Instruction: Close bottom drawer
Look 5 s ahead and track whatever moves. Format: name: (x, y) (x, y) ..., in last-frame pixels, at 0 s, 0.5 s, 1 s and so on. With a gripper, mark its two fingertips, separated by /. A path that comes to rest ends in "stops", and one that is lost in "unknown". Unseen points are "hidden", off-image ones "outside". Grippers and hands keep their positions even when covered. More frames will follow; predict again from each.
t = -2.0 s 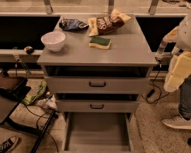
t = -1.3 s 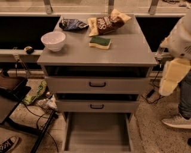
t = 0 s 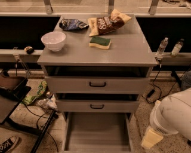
robot gripper with yellow fingers: (145, 146)/(157, 102) (141, 150)/(153, 107) (131, 152)/(142, 119) (126, 152)/(134, 129) outside outside outside outside outside outside outside

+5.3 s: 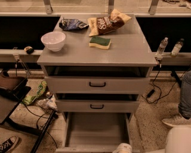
gray drawer with black handle: (97, 132) (97, 130) (97, 128) (97, 123) (97, 121) (97, 121) (97, 120) (97, 120) (97, 120) (97, 118) (97, 115)
robot gripper with yellow fingers: outside outside (107, 152)/(112, 143) (105, 144)/(109, 137) (104, 140)/(107, 134) (104, 140)/(107, 134) (103, 140)/(107, 133) (103, 140)/(107, 133) (103, 140)/(107, 133) (101, 144)/(107, 130) (100, 149)/(107, 126)

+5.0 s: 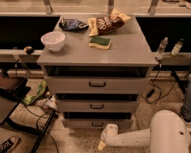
robot gripper with yellow fingers: (100, 149)/(107, 126) (102, 140)/(108, 125) (103, 134)/(108, 124) (105, 131)/(108, 123) (106, 127)/(109, 122) (106, 127)/(109, 122) (105, 128)/(109, 122) (104, 134)/(109, 120) (104, 134)/(109, 120) (107, 129)/(110, 122) (117, 128)/(119, 123)

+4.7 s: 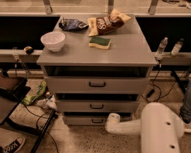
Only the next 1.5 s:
robot gripper with yellow fingers: (108, 127)/(110, 123) (120, 130)/(122, 125) (132, 138)/(134, 133) (141, 145)/(143, 140)

